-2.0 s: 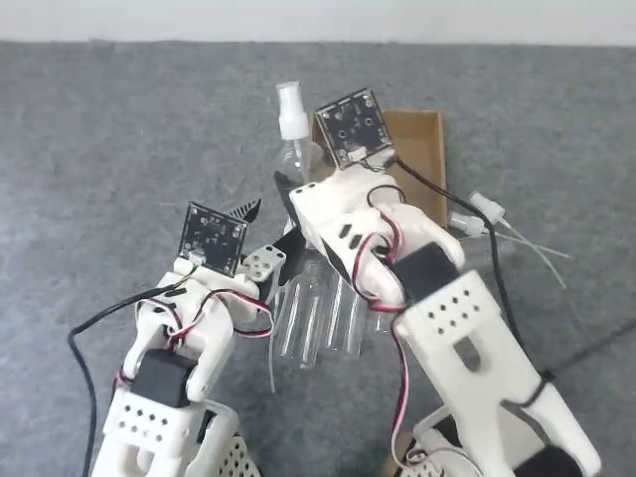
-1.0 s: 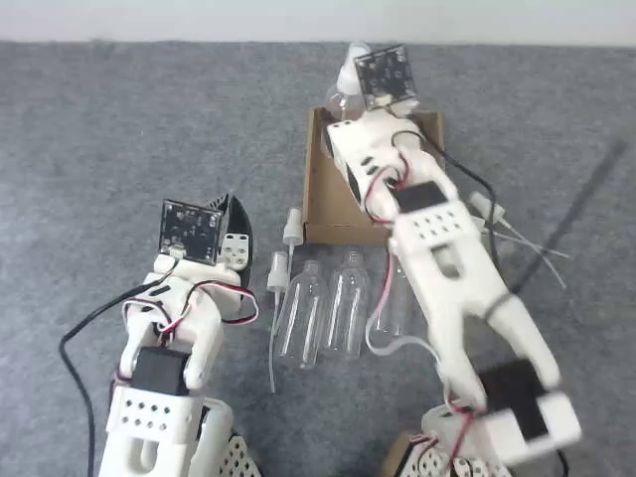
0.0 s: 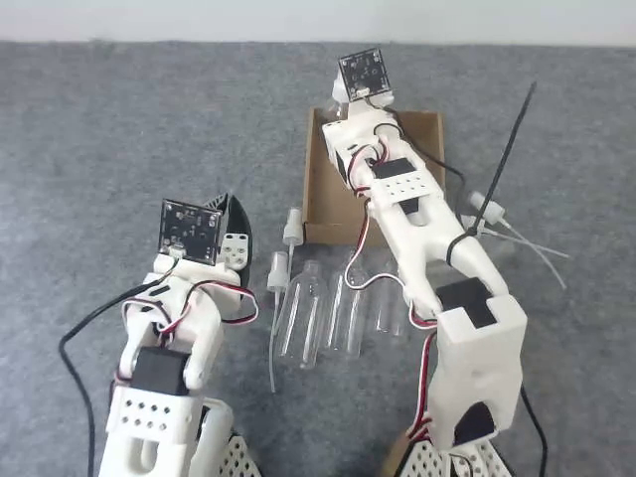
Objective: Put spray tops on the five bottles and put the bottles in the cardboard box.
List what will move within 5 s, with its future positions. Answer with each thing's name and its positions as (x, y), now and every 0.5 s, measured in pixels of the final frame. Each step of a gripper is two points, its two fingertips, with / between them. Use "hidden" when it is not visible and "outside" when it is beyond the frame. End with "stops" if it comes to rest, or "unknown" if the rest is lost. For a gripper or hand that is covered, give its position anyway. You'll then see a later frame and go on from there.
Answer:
right gripper: (326, 125)/(364, 115) (324, 126)/(363, 116) (321, 127)/(366, 115) (321, 127)/(368, 115) (314, 102)/(363, 94) (323, 91)/(370, 83) (356, 115)/(401, 108) (420, 173)/(464, 169) (449, 218)/(483, 232) (460, 231)/(487, 252) (470, 241)/(494, 261)

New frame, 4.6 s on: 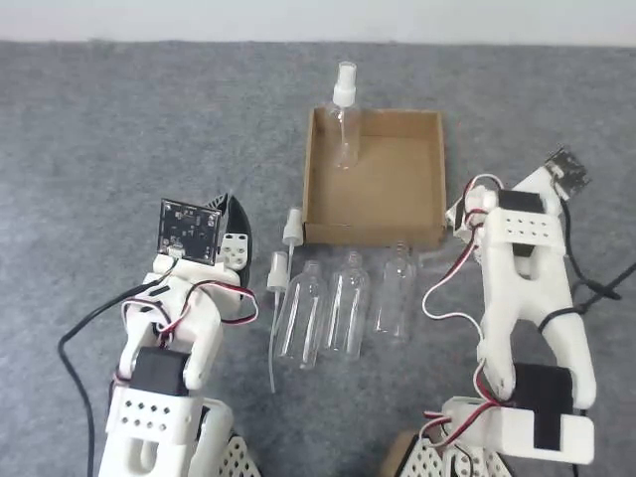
white spray top with tube: hidden hidden (505, 224) hidden hidden hidden (507, 224) (514, 218) (521, 209) hidden (251, 231)
white spray top with tube: (487, 232) (487, 232) (487, 232) (487, 232) (487, 232) (487, 232) (487, 238) (482, 253) (473, 260) stops
left gripper: (227, 194)/(234, 196) (227, 194)/(234, 196) (227, 194)/(234, 196) (227, 194)/(234, 196) (227, 194)/(234, 196) (227, 194)/(234, 196) (227, 193)/(234, 195) (226, 191)/(233, 192) (191, 197)/(199, 198) (108, 213)/(117, 214) (92, 219)/(101, 220)
right gripper: (461, 233)/(487, 254) (472, 244)/(496, 263) (477, 248)/(500, 261) (472, 240)/(499, 243) (468, 233)/(498, 225) (464, 226)/(496, 209) (468, 220)/(494, 202) (481, 207)/(500, 193) (430, 196)/(448, 186) (282, 205)/(300, 199) (242, 213)/(259, 212)

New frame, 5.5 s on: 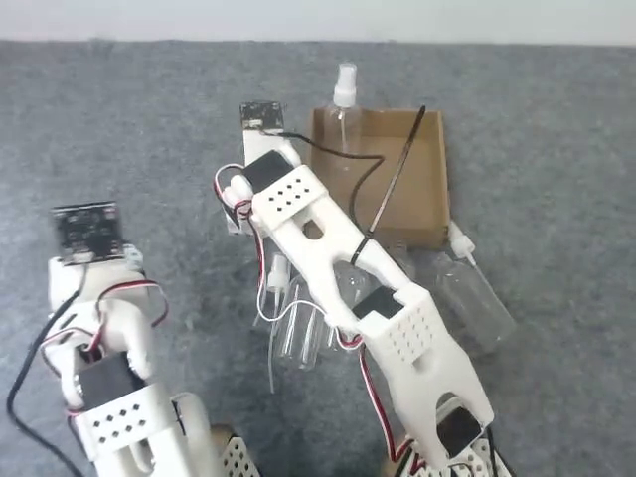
white spray top with tube: (475, 259) (477, 259) hidden (477, 259) (477, 259) (482, 257) (505, 247) hidden hidden (272, 243) (272, 244)
left gripper: (107, 231)/(115, 232) (152, 248)/(160, 249) (166, 253)/(174, 254) (184, 255)/(192, 257) (187, 257)/(195, 259) (187, 258)/(195, 260) (188, 258)/(196, 260) (177, 257)/(185, 259) (145, 255)/(153, 256) (130, 256)/(138, 256) (133, 256)/(141, 256)
right gripper: (249, 223)/(271, 221) (262, 221)/(288, 212) (416, 217)/(441, 207) (492, 242)/(516, 228) (470, 254)/(492, 239) (461, 249)/(479, 234) (478, 244)/(492, 228) (474, 222)/(489, 208) (354, 231)/(370, 220) (269, 230)/(286, 225) (306, 227)/(327, 222)

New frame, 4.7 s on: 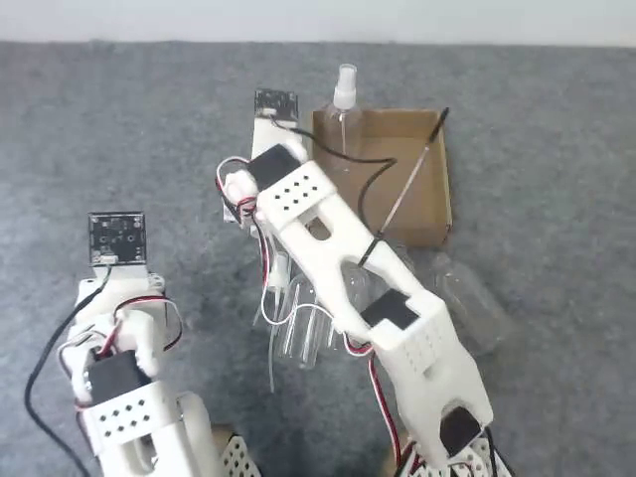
white spray top with tube: (260, 241) (257, 242) (253, 243) (251, 243) (251, 243) (251, 243) (251, 243) (249, 244) (242, 239) (237, 232) hidden
clear plastic bottle: (473, 302) (473, 302) (473, 302) (473, 302) (479, 302) (512, 306) (552, 308) (558, 304) (558, 304) (558, 304) hidden
left gripper: (131, 256)/(139, 256) (135, 256)/(143, 256) (138, 256)/(146, 256) (140, 256)/(148, 256) (140, 256)/(148, 256) (148, 251)/(160, 252) (187, 232)/(211, 235) (233, 217)/(258, 221) (240, 213)/(256, 217) (235, 211)/(249, 214) (226, 220)/(240, 224)
right gripper: (261, 221)/(280, 219) (336, 231)/(358, 224) (410, 242)/(435, 230) (456, 276)/(488, 258) (465, 319)/(503, 295) (497, 325)/(533, 299) (535, 329)/(571, 304) (543, 325)/(577, 302) (543, 325)/(577, 302) (540, 321)/(575, 299) (533, 312)/(569, 290)

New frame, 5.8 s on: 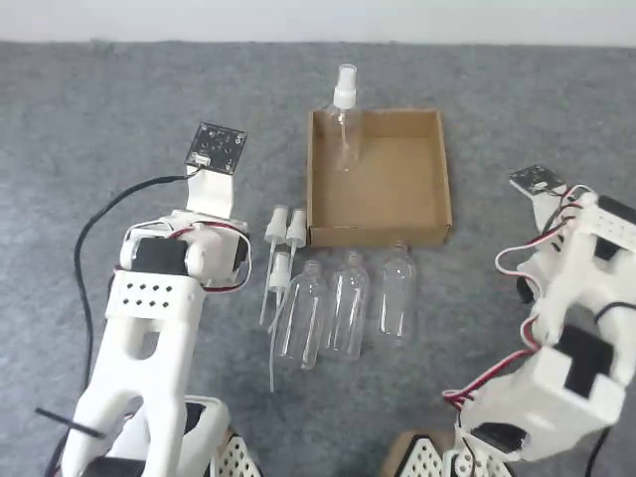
white spray top with tube: hidden hidden (202, 203) (182, 180) (149, 141) (172, 130) (209, 147) (215, 154) (214, 158) (230, 175) (250, 195)
left gripper: (211, 236)/(226, 238) (205, 216)/(223, 218) (200, 196)/(220, 198) (167, 157)/(190, 154) (115, 106)/(144, 94) (140, 93)/(170, 81) (184, 113)/(212, 104) (192, 122)/(220, 113) (191, 126)/(219, 117) (208, 144)/(236, 138) (230, 166)/(257, 164)
right gripper: (523, 297)/(558, 275) (489, 273)/(526, 252) (455, 248)/(494, 228) (380, 245)/(421, 223) (278, 256)/(320, 230) (264, 268)/(306, 240) (259, 277)/(302, 247) (258, 279)/(300, 249) (258, 280)/(300, 249) (259, 276)/(299, 243) (260, 271)/(297, 236)

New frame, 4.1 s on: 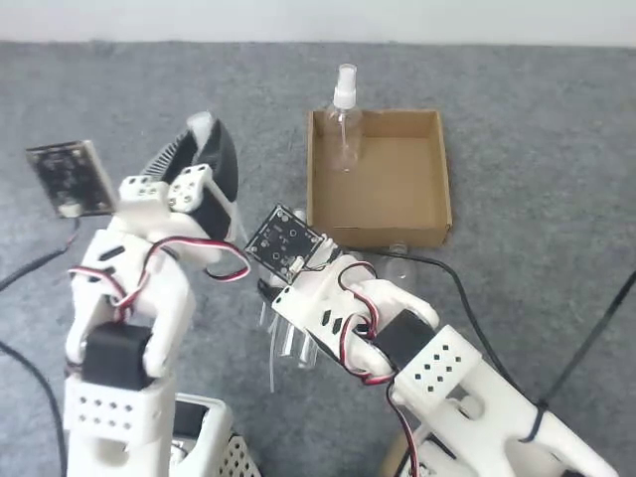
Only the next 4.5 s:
white spray top with tube: (214, 159) (234, 179) (254, 199) (269, 215) (274, 225) (275, 226) (275, 226) (275, 226) (279, 196) (289, 136)
clear plastic bottle: (297, 281) (297, 277) (297, 272) (297, 268) (295, 264) (296, 264) (296, 264) (295, 264) (300, 236) (309, 180)
left gripper: (191, 127)/(219, 118) (213, 149)/(240, 143) (234, 170)/(261, 169) (235, 176)/(264, 177) (205, 159)/(237, 159) (238, 179)/(248, 180) (230, 175)/(242, 174) (222, 171)/(236, 168) (223, 187)/(246, 187) (234, 224)/(274, 233)
right gripper: (258, 280)/(300, 249) (259, 275)/(299, 242) (261, 270)/(297, 234) (260, 262)/(296, 228) (257, 252)/(295, 225) (257, 252)/(296, 225) (257, 252)/(296, 225) (257, 252)/(295, 225) (261, 224)/(303, 198) (268, 166)/(318, 145)

